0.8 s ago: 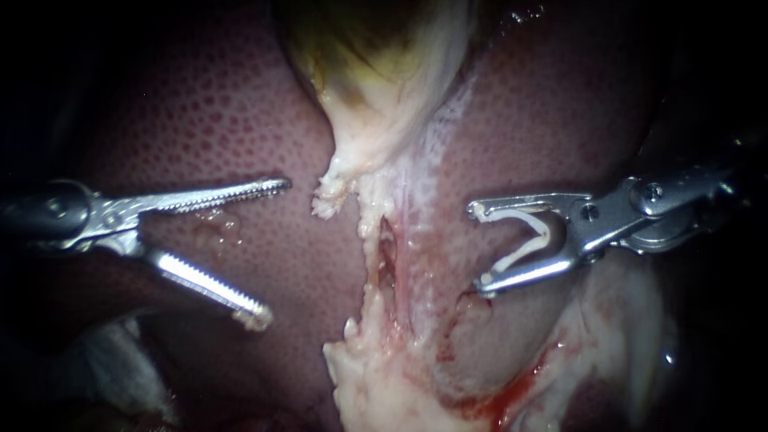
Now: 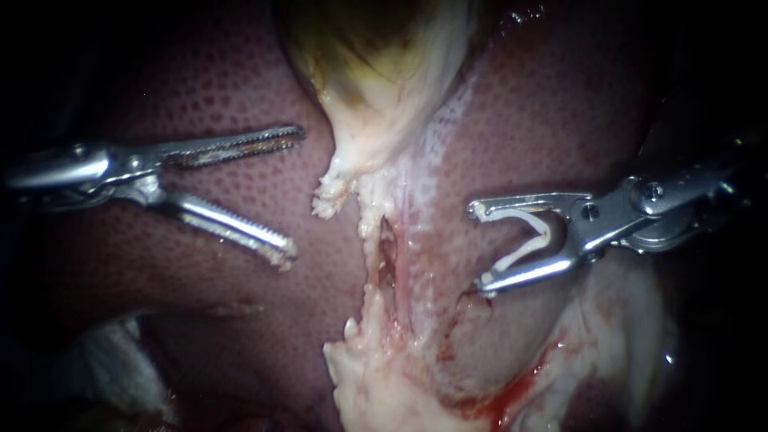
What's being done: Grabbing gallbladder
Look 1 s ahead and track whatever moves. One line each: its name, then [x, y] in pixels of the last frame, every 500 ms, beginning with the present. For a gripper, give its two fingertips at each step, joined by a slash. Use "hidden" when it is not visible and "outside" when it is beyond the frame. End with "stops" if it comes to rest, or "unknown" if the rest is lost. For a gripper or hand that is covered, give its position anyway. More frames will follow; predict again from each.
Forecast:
left gripper: [301, 133]/[293, 257] [341, 160]/[338, 211] [342, 180]/[343, 193]

